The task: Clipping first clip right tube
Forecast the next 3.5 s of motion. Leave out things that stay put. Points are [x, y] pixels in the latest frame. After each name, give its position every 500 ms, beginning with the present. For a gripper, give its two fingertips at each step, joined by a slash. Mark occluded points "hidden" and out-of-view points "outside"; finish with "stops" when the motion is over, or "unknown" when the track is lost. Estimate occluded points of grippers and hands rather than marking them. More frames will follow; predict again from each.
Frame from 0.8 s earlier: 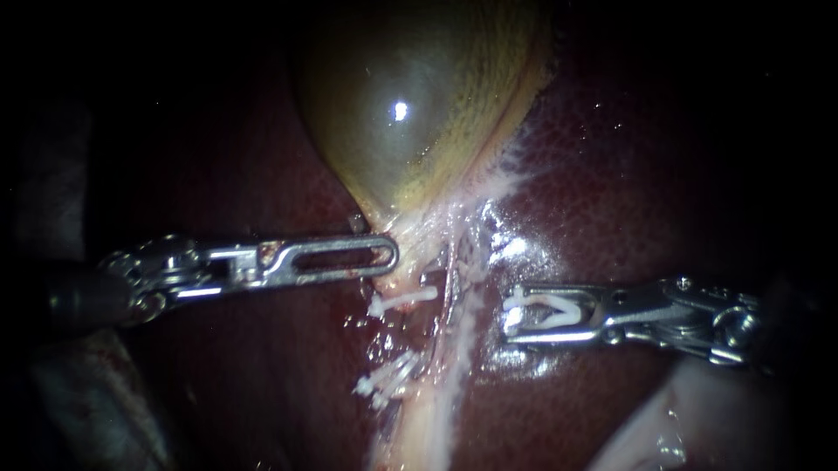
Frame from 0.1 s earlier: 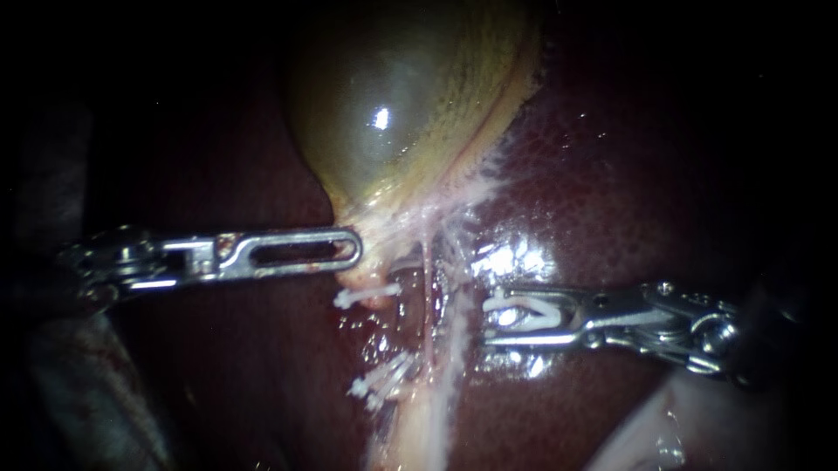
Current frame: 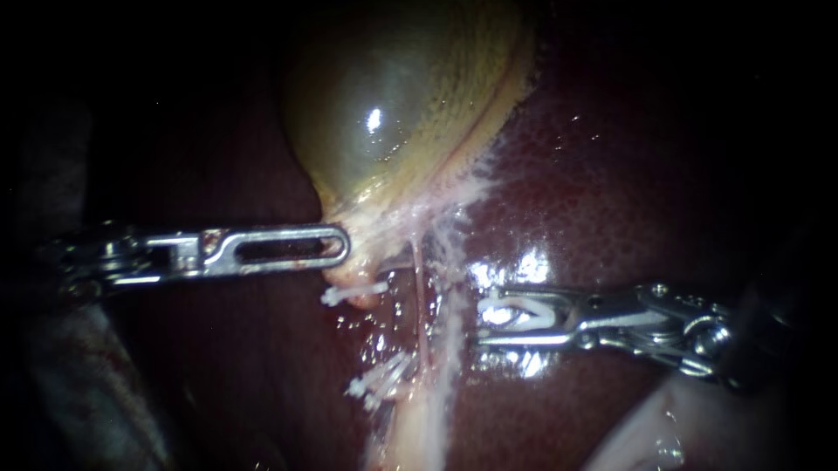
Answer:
white surgical clip: [519, 313] [488, 319] [471, 330] [454, 332] [450, 333] [440, 341] [430, 352] [422, 360]
right gripper: [481, 296]/[471, 340] [454, 304]/[444, 349] [439, 314]/[427, 358] [424, 318]/[412, 360] [421, 319]/[407, 361] [412, 328]/[397, 366] [403, 341]/[389, 374] [395, 352]/[382, 375]

